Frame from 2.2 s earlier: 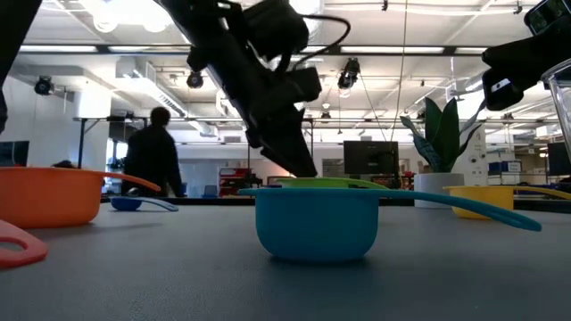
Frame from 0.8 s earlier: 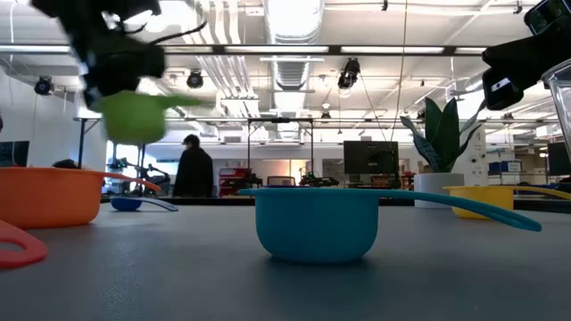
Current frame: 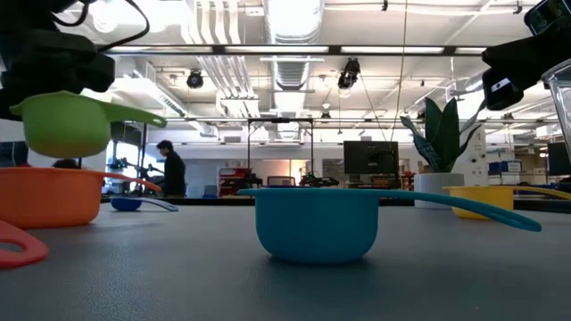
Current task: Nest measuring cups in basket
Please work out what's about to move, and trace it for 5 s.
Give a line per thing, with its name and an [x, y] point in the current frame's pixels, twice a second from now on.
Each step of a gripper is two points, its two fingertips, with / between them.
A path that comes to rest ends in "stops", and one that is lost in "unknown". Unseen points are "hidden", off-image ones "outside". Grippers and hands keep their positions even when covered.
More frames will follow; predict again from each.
green measuring cup: [74, 123] [66, 145] [58, 166] [50, 188] [57, 187] [120, 177] [219, 152] [223, 171] [225, 186] [226, 191] [226, 191]
orange measuring cup: [49, 195] [49, 195] [49, 195] [49, 195] [56, 194] [118, 183] [218, 158] [221, 178] [224, 192] stops
robot's left gripper: [67, 150]/[67, 150] [55, 169]/[56, 169] [77, 142]/[83, 134] [76, 168]/[70, 168] [88, 192]/[82, 194] [155, 164]/[154, 164] [235, 160]/[235, 160] [240, 191]/[240, 191] [244, 191]/[236, 189] [238, 170]/[226, 166] [261, 65]/[256, 54]

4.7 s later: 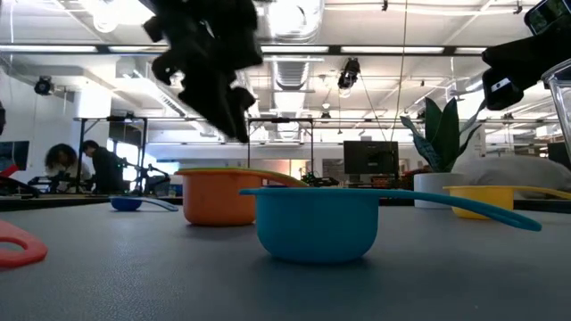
robot's left gripper: [245, 140]/[235, 134] [249, 42]/[244, 28] [249, 39]/[245, 25] [257, 40]/[253, 27] [277, 63]/[276, 54] [312, 102]/[313, 95] [303, 117]/[304, 111] [300, 110]/[301, 103] [284, 110]/[286, 104] [261, 127]/[264, 121] [267, 139]/[269, 135]

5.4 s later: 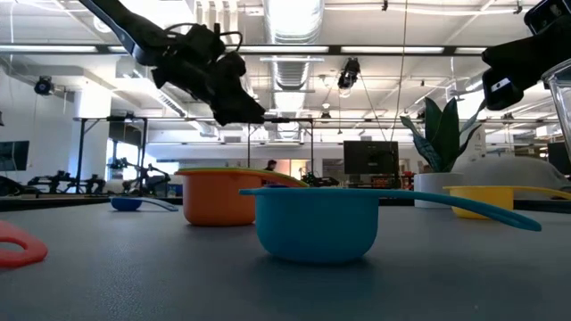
robot's left gripper: [263, 120]/[263, 112] [267, 114]/[263, 103] [236, 47]/[232, 36] [225, 56]/[221, 42] [245, 76]/[245, 64] [280, 106]/[282, 96] [292, 118]/[295, 110] [286, 125]/[290, 118] [286, 122]/[289, 114] [285, 118]/[288, 110] [277, 139]/[280, 133]

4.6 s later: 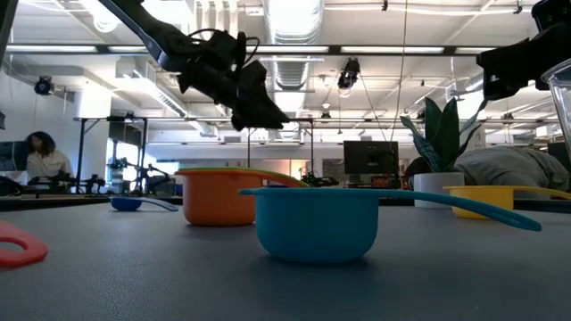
dark purple measuring cup: hidden hidden hidden hidden hidden hidden hidden hidden hidden [221, 103] [222, 122]
robot's left gripper: [282, 126]/[285, 119] [276, 146]/[279, 140] [275, 167]/[279, 161] [273, 168]/[279, 162] [272, 169]/[278, 164] [267, 174]/[274, 169] [269, 187]/[277, 182] [267, 199]/[271, 198] [250, 160]/[250, 160] [215, 124]/[215, 124] [219, 141]/[219, 141]

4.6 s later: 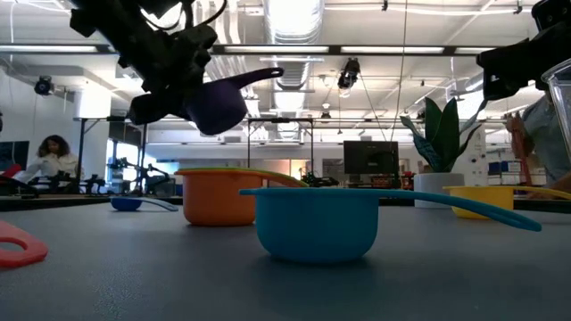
dark purple measuring cup: [221, 103] [222, 127] [222, 151] [222, 175] [222, 177] stops
robot's left gripper: [215, 126]/[215, 126] [216, 146]/[216, 146] [207, 167]/[208, 166] [215, 138]/[226, 133] [208, 85]/[219, 82] outside outside outside outside outside outside
robot's right gripper: [481, 62]/[480, 62] [481, 62]/[480, 62] [481, 62]/[481, 62] [481, 62]/[480, 62] [481, 62]/[480, 62] [481, 62]/[480, 62] [480, 62]/[480, 62] [477, 55]/[477, 56] [472, 26]/[472, 26] [457, 50]/[457, 50] [445, 74]/[445, 74]

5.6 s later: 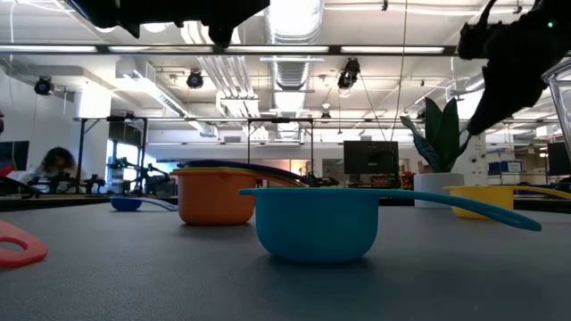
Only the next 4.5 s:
yellow measuring cup: [487, 201] [487, 201] [487, 201] [482, 196] [456, 173] [427, 155] [413, 147] [403, 144] [397, 142] [390, 135]
robot's left gripper: outside [272, 6]/outside [272, 4]/outside [272, 4]/outside [272, 6]/outside [277, 22]/[275, 11] [297, 40]/[295, 25] stops
robot's right gripper: [466, 118]/[467, 122] [473, 150]/[479, 151] [471, 175]/[476, 177] [476, 182]/[476, 182] [446, 155]/[446, 155] [419, 137]/[419, 137] [410, 131]/[410, 131] [400, 128]/[400, 128] [398, 128]/[398, 128] [394, 123]/[394, 123]

